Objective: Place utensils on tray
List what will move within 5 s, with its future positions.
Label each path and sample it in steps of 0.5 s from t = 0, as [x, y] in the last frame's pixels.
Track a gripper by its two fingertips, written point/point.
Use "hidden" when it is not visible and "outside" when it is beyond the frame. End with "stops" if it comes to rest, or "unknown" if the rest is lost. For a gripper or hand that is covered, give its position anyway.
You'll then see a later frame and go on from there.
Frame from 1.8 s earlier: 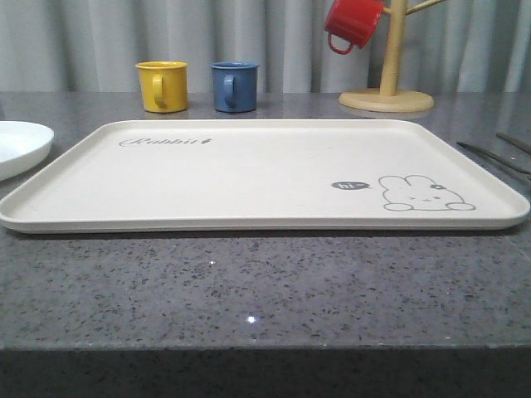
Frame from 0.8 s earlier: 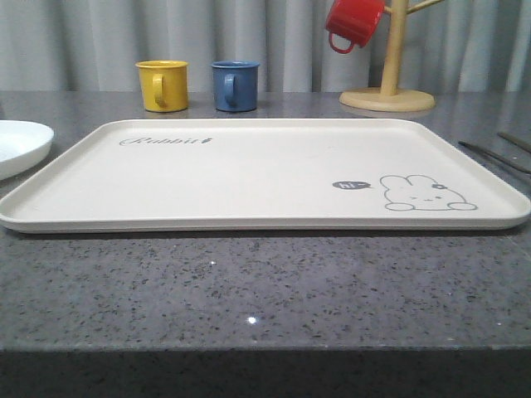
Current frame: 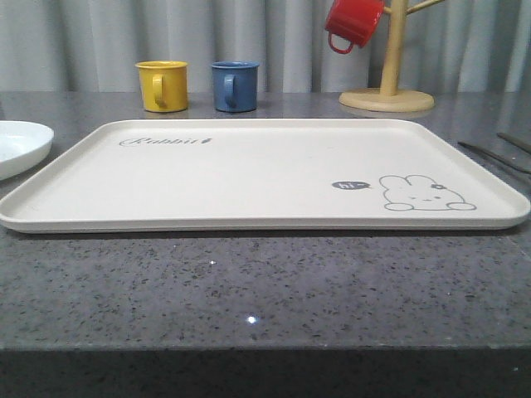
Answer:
white plate: [0, 151] [0, 151] [0, 151] [0, 151] [0, 151] [0, 151] [0, 124] [54, 92] [140, 124] [159, 167] [159, 169]
robot's left gripper: outside outside outside outside outside outside outside outside [81, 104]/[82, 104] [83, 142]/[101, 135] [76, 67]/[105, 65]

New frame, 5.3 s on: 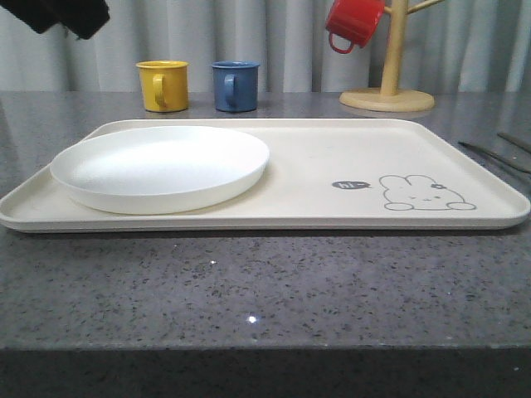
metal fork: [516, 167] [516, 167] [516, 167] [515, 167] [515, 167] [492, 137] [439, 104] [348, 154] [321, 170] stops
robot's left gripper: [46, 4]/[82, 12] outside outside outside outside stops
robot's right gripper: outside outside outside outside [517, 168]/outside [522, 168]/[529, 169] [412, 88]/[420, 88] [335, 148]/[342, 149] [308, 153]/[331, 159] [387, 73]/[417, 71] outside

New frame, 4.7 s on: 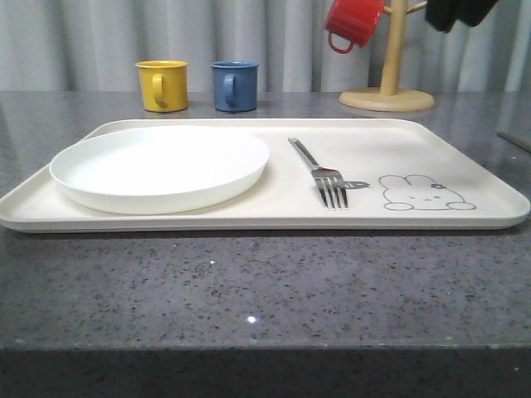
pair of metal chopsticks: [529, 160] [529, 160] [529, 160] [529, 160] [502, 160] [426, 159] [376, 161] [373, 167] stops
robot's right gripper: [453, 16]/[488, 11] outside outside outside outside [455, 137]/[472, 140] [385, 166]/[400, 170] [426, 105]/[453, 108] outside outside outside

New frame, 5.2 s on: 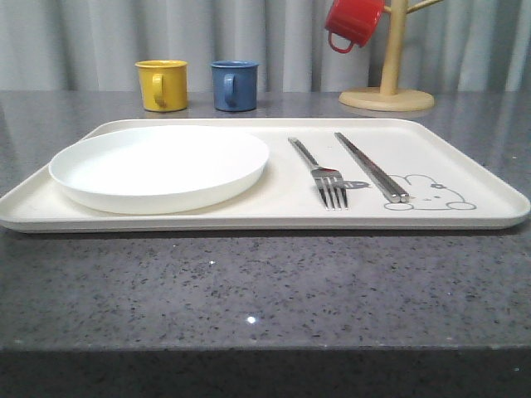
metal spoon: hidden [471, 124] [426, 163] stops
robot's right gripper: outside [472, 115]/[479, 116] [419, 150]/[433, 154] [429, 77]/[449, 80] outside outside outside outside stops

